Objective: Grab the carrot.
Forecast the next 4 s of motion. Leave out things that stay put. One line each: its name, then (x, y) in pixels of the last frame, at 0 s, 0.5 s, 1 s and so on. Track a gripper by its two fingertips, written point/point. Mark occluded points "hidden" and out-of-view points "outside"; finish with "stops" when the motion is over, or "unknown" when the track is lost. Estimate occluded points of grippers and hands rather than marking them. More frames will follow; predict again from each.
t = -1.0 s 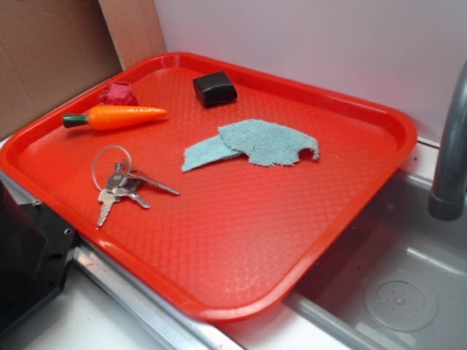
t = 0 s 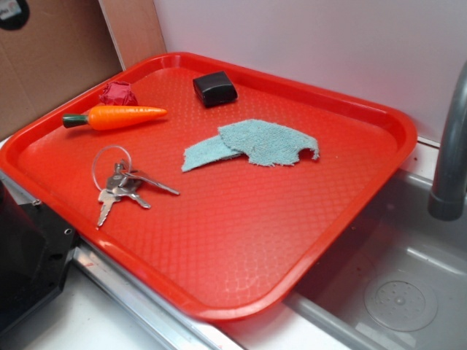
orange toy carrot: (115, 117) (115, 117) (115, 117) (115, 117) (116, 116) (117, 117) (103, 99) (88, 54) (104, 26)
robot's right gripper: (1, 4)/(21, 22) (56, 35)/(66, 61) (96, 69)/(109, 95) (100, 94)/(114, 122) (101, 110)/(115, 138) (104, 120)/(112, 140) (85, 110)/(97, 129) (73, 69)/(100, 80) (97, 28)/(132, 33)

